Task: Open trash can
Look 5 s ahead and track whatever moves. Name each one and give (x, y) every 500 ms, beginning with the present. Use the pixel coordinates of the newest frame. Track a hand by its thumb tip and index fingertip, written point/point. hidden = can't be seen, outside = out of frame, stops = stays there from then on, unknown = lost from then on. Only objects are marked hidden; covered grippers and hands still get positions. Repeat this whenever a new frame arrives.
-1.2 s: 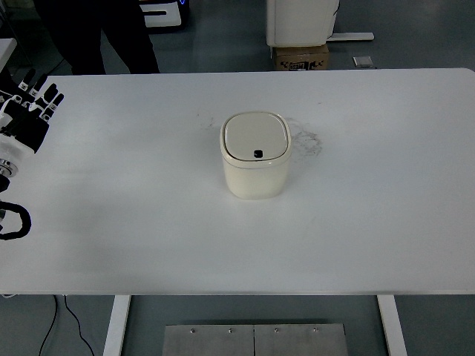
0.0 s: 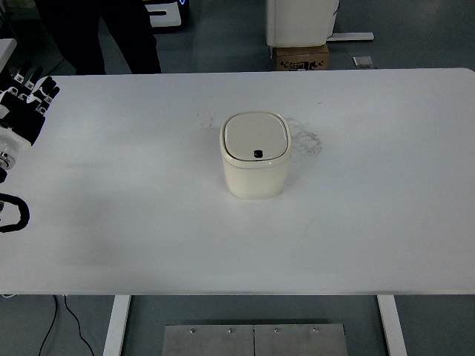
left robot hand: (53, 79)/(29, 63) (64, 75)/(42, 56) (75, 71)/(55, 48) (132, 67)/(125, 31) (183, 101)/(192, 51) (205, 129)/(233, 74) (219, 150)/(260, 94) (226, 161)/(271, 109) (232, 171)/(277, 121) (235, 183)/(281, 135) (230, 150)/(264, 102)

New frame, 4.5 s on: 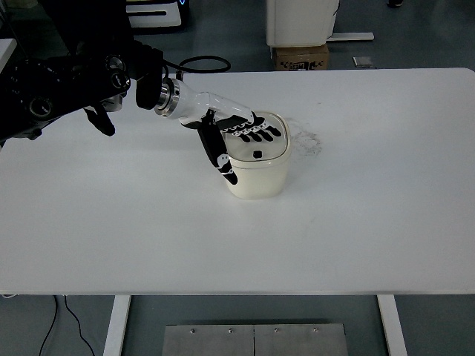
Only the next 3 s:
cream trash can with hinged lid: (255, 154) (255, 149) (254, 144) (253, 139) stops
left robot hand: (235, 183)/(281, 135) (230, 150)/(264, 102) (224, 116)/(247, 69) (218, 83)/(229, 36) (148, 68)/(145, 35) (77, 54)/(60, 33) (60, 81)/(49, 69)

